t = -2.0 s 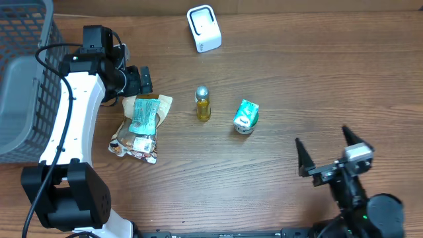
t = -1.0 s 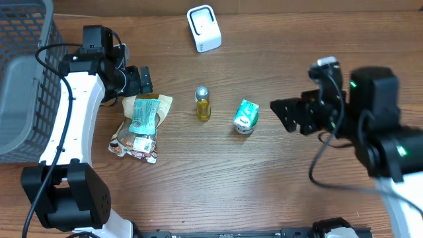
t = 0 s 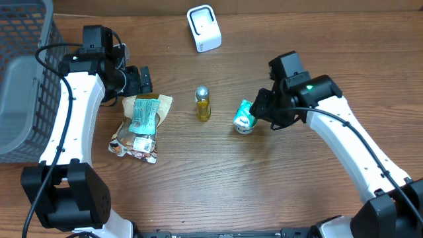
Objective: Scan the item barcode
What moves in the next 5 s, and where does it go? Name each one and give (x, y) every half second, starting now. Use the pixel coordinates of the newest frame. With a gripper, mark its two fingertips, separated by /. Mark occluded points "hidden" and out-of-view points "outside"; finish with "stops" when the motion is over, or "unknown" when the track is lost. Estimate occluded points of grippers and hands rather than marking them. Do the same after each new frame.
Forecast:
small teal tissue pack: (247, 114) (247, 114) (258, 115) (272, 117) (286, 119) (290, 124) (289, 125) (291, 126) stops
robot's right gripper: (253, 112)/(263, 116) (250, 116)/(261, 120) (254, 118)/(255, 119) (285, 108)/(285, 108) (291, 119)/(291, 119) (290, 114)/(306, 118) (285, 119)/(295, 123) (286, 121)/(301, 126) (278, 118)/(293, 122) (284, 123)/(295, 125) (290, 122)/(290, 122)

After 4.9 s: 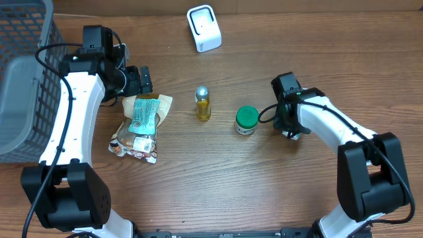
small teal tissue pack: (293, 128) (289, 111) (283, 112) (281, 116) (279, 117) (271, 116) (285, 119) (293, 121) (293, 121) (293, 121) (294, 111)
robot's right gripper: (292, 126)/(292, 126) (290, 107)/(290, 107) (279, 112)/(279, 112) (285, 114)/(285, 114) (285, 114)/(288, 117) (265, 111)/(270, 114) (280, 116)/(287, 118) (283, 115)/(292, 116) (286, 118)/(295, 118) (288, 119)/(294, 120) (288, 111)/(288, 111)

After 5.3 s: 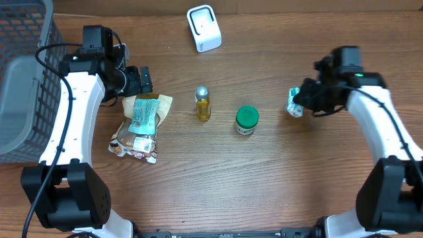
small teal tissue pack: (295, 102) (287, 112) (281, 119) (281, 122) stops
robot's right gripper: (296, 100)/(296, 100) (290, 110)/(290, 110) (282, 120)/(282, 120) (284, 121)/(285, 122) (285, 112)/(290, 118) (285, 103)/(302, 111) (271, 120)/(300, 126) (283, 125)/(284, 125) (280, 115)/(285, 116) (277, 117)/(292, 120) (274, 105)/(303, 111)

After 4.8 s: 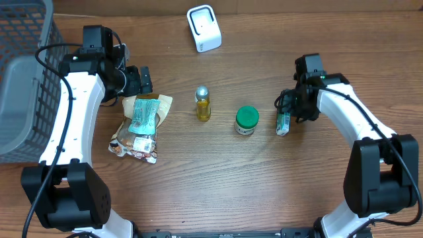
small teal tissue pack: (283, 123) (283, 123) (281, 123) (280, 120) (278, 111) (277, 106) (277, 121) (276, 126) stops
robot's right gripper: (280, 109)/(299, 113) (277, 116)/(297, 119) (274, 122)/(287, 123) (279, 124)/(284, 125) (275, 112)/(279, 112) (274, 107)/(279, 107) (274, 125)/(280, 126) (270, 129)/(282, 129) (262, 99)/(284, 101) (237, 103)/(268, 108) (233, 104)/(261, 117)

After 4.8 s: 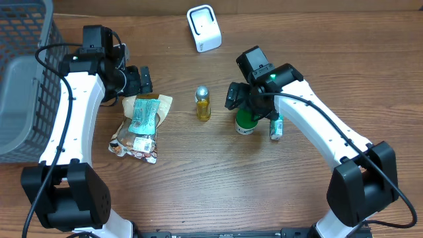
robot's right gripper: (232, 103)/(262, 112) (234, 109)/(261, 124) (238, 110)/(260, 123) (240, 112)/(260, 124) (241, 116)/(259, 121) (236, 120)/(263, 113) (240, 118)/(261, 122) (236, 119)/(266, 119) (237, 113)/(267, 114) (235, 118)/(263, 116) (236, 123)/(264, 121)

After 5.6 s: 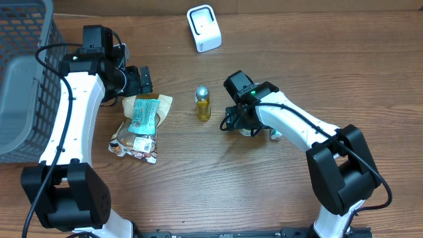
green-lidded jar: (249, 122) (249, 122) (249, 122) (249, 122) (249, 122) (249, 122) (247, 116) (229, 16) (207, 12) (199, 11) (198, 11)
robot's right gripper: (235, 124)/(264, 122) (237, 125)/(264, 123) (236, 124)/(263, 122) (238, 126)/(261, 124) (238, 126)/(261, 124) (237, 125)/(260, 123) (238, 117)/(256, 115) (223, 18)/(245, 17) (202, 12)/(220, 8) (195, 4)/outside (195, 13)/(212, 7)

